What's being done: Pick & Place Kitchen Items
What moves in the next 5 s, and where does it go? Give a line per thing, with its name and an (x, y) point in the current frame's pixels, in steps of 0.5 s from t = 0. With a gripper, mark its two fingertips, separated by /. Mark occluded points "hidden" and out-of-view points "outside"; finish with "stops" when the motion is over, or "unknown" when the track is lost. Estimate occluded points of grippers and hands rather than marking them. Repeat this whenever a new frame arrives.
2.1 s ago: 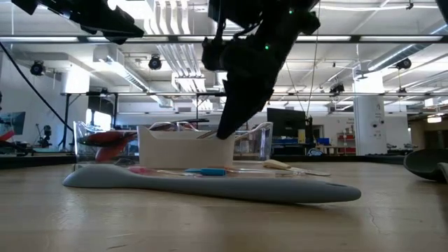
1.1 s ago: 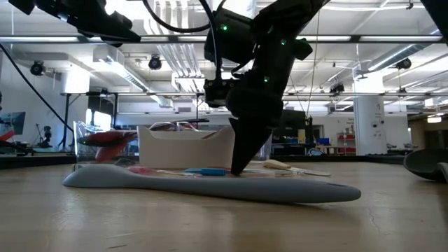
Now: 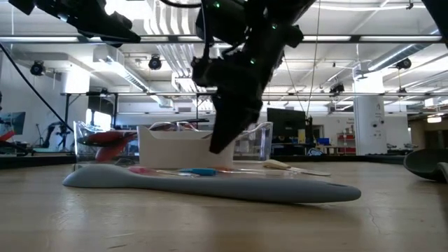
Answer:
blue spatula with clear handle: (236, 172) (236, 172) (236, 172) (236, 172) (236, 172) (235, 173) (235, 173) (236, 172) (234, 156) (224, 121) (243, 66)
robot's right gripper: (214, 151)/(216, 152) (191, 153)/(196, 153) (189, 165)/(194, 163) (202, 161)/(205, 157) (202, 164)/(205, 161) (211, 167)/(213, 169) (198, 155)/(200, 156) (198, 165)/(201, 164) (207, 184)/(209, 181) (208, 156)/(209, 156) (222, 53)/(222, 54)

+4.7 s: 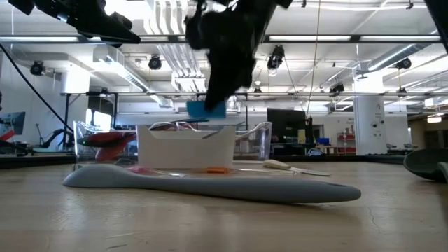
blue spatula with clear handle: (221, 107) (258, 39) (245, 78) (233, 118) (223, 150) (223, 154) (223, 157) stops
robot's left gripper: (140, 42)/(134, 38) (140, 42)/(134, 38) (143, 45)/(138, 43) (146, 42)/(141, 40) (144, 46)/(140, 44) (144, 45)/(140, 43) (145, 45)/(141, 43) (145, 48)/(141, 47) (145, 49)/(140, 48) (141, 58)/(139, 56) (126, 87)/(129, 84)
robot's right gripper: (208, 111)/(208, 112) (232, 38)/(233, 38) (228, 83)/(228, 83) (213, 114)/(213, 114) (210, 139)/(210, 139) (215, 140)/(214, 139) (234, 80)/(237, 83) (261, 42)/(263, 47) (303, 35)/(301, 41) (290, 56)/(290, 58) (278, 67)/(277, 68)

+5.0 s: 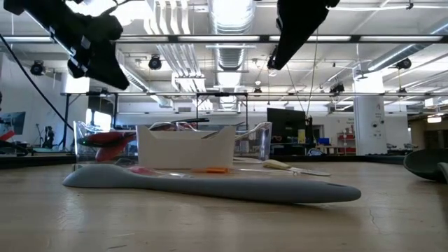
beige flat spatula: (118, 165) (118, 165) (118, 165) (118, 165) (118, 165) (118, 165) (112, 165) (111, 143) (109, 121) (137, 74) (202, 74)
white plastic bin: (186, 148) (186, 148) (186, 148) (186, 148) (186, 148) (186, 148) (186, 148) (189, 148) (193, 148) (198, 148) (198, 148)
robot's left gripper: (126, 87)/(129, 84) (111, 109)/(101, 109) (104, 125)/(106, 121) (75, 149)/(89, 143) (81, 153)/(102, 147) (76, 175)/(99, 174) (76, 181)/(84, 182) (85, 163)/(88, 163) (91, 121)/(94, 120) (100, 74)/(100, 73) (175, 85)/(174, 85)
robot's right gripper: (278, 67)/(277, 68) (274, 75)/(274, 75) (275, 75)/(274, 75) (282, 80)/(280, 80) (285, 89)/(283, 88) (296, 104)/(294, 103) (306, 114)/(303, 113) (306, 115)/(303, 114) (305, 115)/(302, 113) (300, 110)/(298, 108) (295, 57)/(296, 58)

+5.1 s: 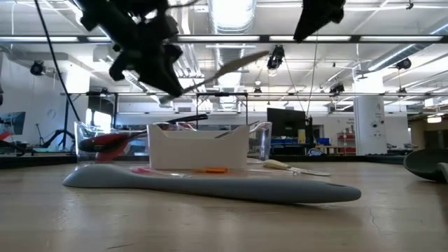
beige flat spatula: (216, 76) (214, 110) (203, 128) (200, 134) (199, 135) (199, 135) (198, 136) (195, 139) stops
white plastic bin: (198, 148) (198, 148) (185, 145) stops
robot's left gripper: (181, 93)/(179, 94) (185, 124)/(184, 125) (175, 139)/(173, 140) (179, 135)/(172, 140) (182, 98)/(177, 99) (175, 98)/(161, 96) (187, 143)/(180, 147) (190, 132)/(183, 134) (210, 117)/(203, 118) (218, 151)/(212, 154) (215, 167)/(210, 171)
robot's right gripper: (295, 43)/(296, 44) (295, 20)/(296, 21) (293, 22)/(294, 23) (292, 21)/(293, 22) stops

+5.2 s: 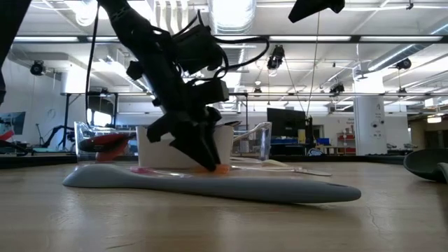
orange spatula with clear handle: (244, 169) (242, 171) (239, 171) (235, 170) (237, 165) (236, 114) (235, 52) (231, 56) (227, 106) (220, 143) (221, 153)
robot's left gripper: (213, 168)/(208, 171) (209, 169)/(208, 169) (206, 170)/(195, 173) (202, 171)/(193, 174) (201, 169)/(199, 170) (224, 134)/(223, 134) (233, 62)/(233, 61) (211, 85)/(211, 84) (211, 111)/(211, 111) (206, 141)/(206, 141) (203, 140)/(204, 140)

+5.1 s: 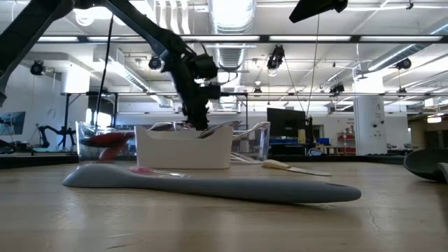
gray silicone spoon: (211, 186) (211, 186) (211, 186) (211, 186) (211, 186) (211, 186) (225, 186) (210, 168) (185, 98) (169, 70) (151, 88)
robot's left gripper: (204, 135)/(206, 134) (201, 81)/(202, 74) (174, 52)/(160, 36) (171, 57)/(136, 42) (218, 103)/(178, 95) (251, 176)/(214, 185) (252, 225)/(233, 237) (247, 197)/(236, 201) (235, 70)/(230, 68) (192, 54)/(192, 54) (177, 80)/(178, 79)
robot's right gripper: (290, 21)/(291, 21) (290, 20)/(291, 21) (289, 12)/(289, 15) (289, 3)/(289, 4) (288, 2)/(289, 4) (289, 3)/(289, 4) (289, 3)/(289, 4) (289, 3)/(289, 4) (289, 3)/(289, 4) (289, 2)/(289, 4) (287, 15)/(287, 16)

